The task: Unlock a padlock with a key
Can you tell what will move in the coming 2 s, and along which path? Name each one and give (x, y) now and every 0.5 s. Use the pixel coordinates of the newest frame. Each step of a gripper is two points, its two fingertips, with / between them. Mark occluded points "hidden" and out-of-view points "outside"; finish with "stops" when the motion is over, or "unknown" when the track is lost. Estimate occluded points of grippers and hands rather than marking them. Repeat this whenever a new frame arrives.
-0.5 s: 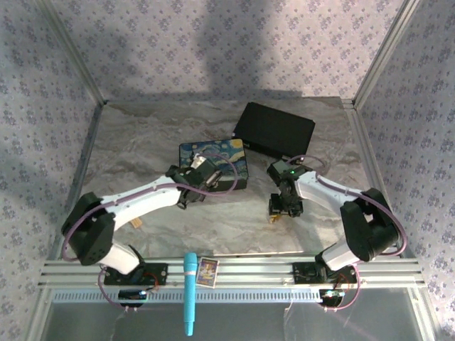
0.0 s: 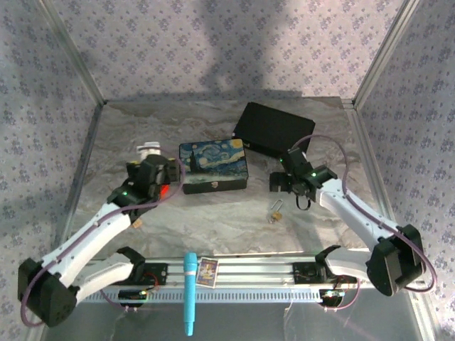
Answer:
left gripper: (132, 164)/(173, 161) (113, 177)/(151, 168) (108, 176)/(145, 166) (114, 170)/(150, 163) (116, 169)/(152, 163)
right gripper: (274, 182)/(310, 178) (298, 177)/(334, 180) (307, 170)/(344, 174) (305, 166)/(342, 169) (304, 165)/(341, 168)

